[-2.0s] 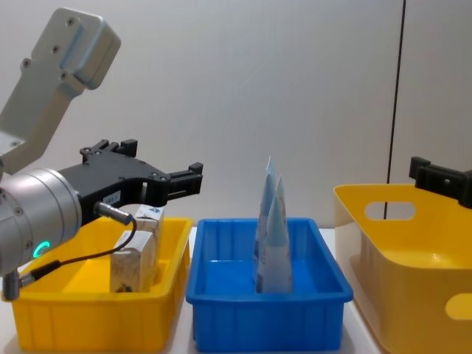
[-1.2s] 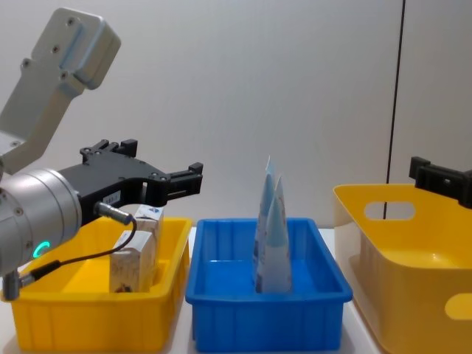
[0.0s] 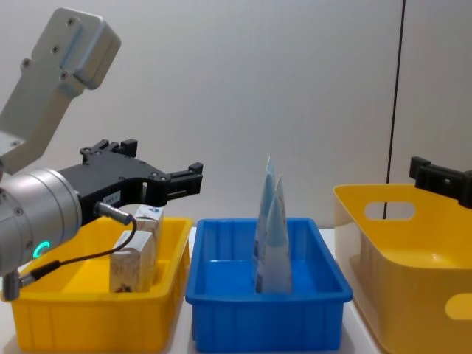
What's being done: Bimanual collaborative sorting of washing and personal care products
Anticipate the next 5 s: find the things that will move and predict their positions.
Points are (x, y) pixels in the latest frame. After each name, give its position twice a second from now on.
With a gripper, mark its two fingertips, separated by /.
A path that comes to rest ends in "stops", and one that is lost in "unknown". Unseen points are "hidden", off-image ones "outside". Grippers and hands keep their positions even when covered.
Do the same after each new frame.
left gripper: (131, 148)/(198, 172) (131, 148)/(198, 172) (131, 148)/(198, 172) (131, 148)/(198, 172) (122, 175)/(187, 199) (113, 203)/(177, 225) (104, 222)/(167, 244) (98, 228)/(159, 250) (96, 233)/(156, 253) (94, 236)/(154, 254) (99, 243)/(159, 258)

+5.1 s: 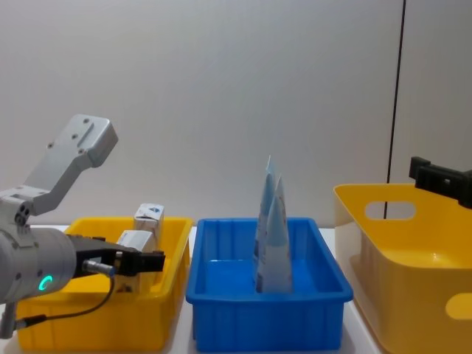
white floral tissue pack: (133, 271) (132, 270) (131, 270) (131, 270) (122, 269) (113, 245) (121, 200) (149, 167) (186, 156) (232, 162) (290, 177)
left gripper: (100, 244)/(160, 259) (107, 246)/(154, 258) (114, 249)/(148, 257) (116, 249)/(147, 257) (104, 248)/(136, 256) (93, 218)/(126, 226) (100, 167)/(131, 179) (133, 131)/(158, 144) (173, 118)/(195, 132) (225, 117)/(243, 134) (285, 124)/(303, 145)

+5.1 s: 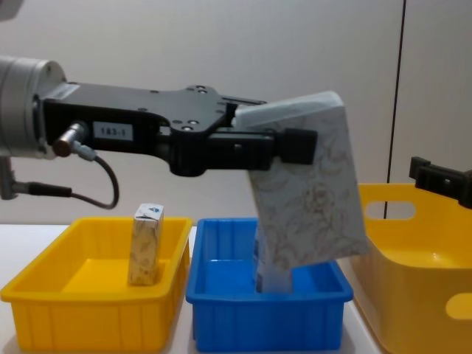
white floral tissue pack: (302, 180) (321, 189) (327, 192) stops
left gripper: (297, 125)/(316, 148) (317, 132)/(335, 155) (324, 136)/(342, 158) stops

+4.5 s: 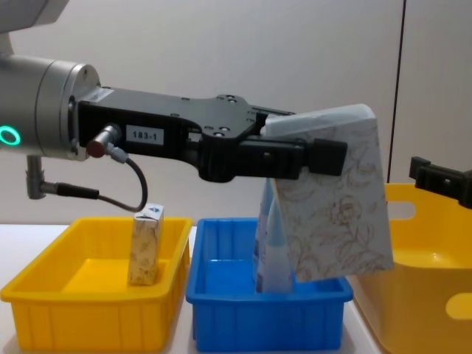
right gripper: (414, 167)/(471, 151) (412, 168)/(471, 152) (410, 168)/(471, 152) (410, 170)/(465, 151) (427, 180)/(463, 148) (461, 197)/(467, 146) (471, 196)/(462, 144) (436, 191)/(432, 135) (413, 208)/(407, 151) (374, 227)/(373, 172) (341, 241)/(345, 184)

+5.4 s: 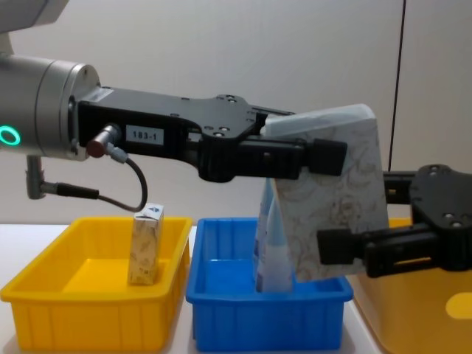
white floral tissue pack: (329, 193) (329, 195) (329, 198) (329, 195) (337, 182) (365, 173) (406, 161) (440, 149) (450, 134) (453, 146) (451, 162)
left gripper: (327, 136)/(345, 159) (327, 136)/(345, 160) (327, 135)/(347, 163) (324, 126)/(348, 169) (309, 115)/(335, 158) (281, 109)/(310, 139) (252, 117)/(287, 140) (231, 126)/(271, 142) (240, 137)/(285, 149) (243, 141)/(289, 152) (245, 144)/(292, 154)
right gripper: (319, 247)/(330, 189) (311, 236)/(323, 202) (310, 235)/(322, 206) (310, 231)/(322, 204) (317, 216)/(330, 192) (344, 202)/(362, 182) (384, 186)/(407, 171) (417, 169)/(447, 160) (428, 152)/(461, 147) (430, 162)/(463, 157) (429, 178)/(461, 172)

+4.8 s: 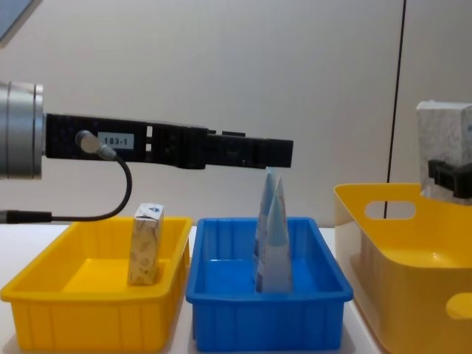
white floral tissue pack: (454, 153) (447, 176) (440, 210) (446, 273) (451, 304) stops
right gripper: (431, 169)/(463, 164) (425, 192)/(457, 185) (420, 205)/(462, 197) (412, 211)/(466, 199) (407, 213)/(465, 198) (405, 213)/(464, 198) (392, 207)/(450, 192) (366, 195)/(424, 179) (339, 194)/(396, 178) (314, 205)/(371, 187) (292, 212)/(349, 192)

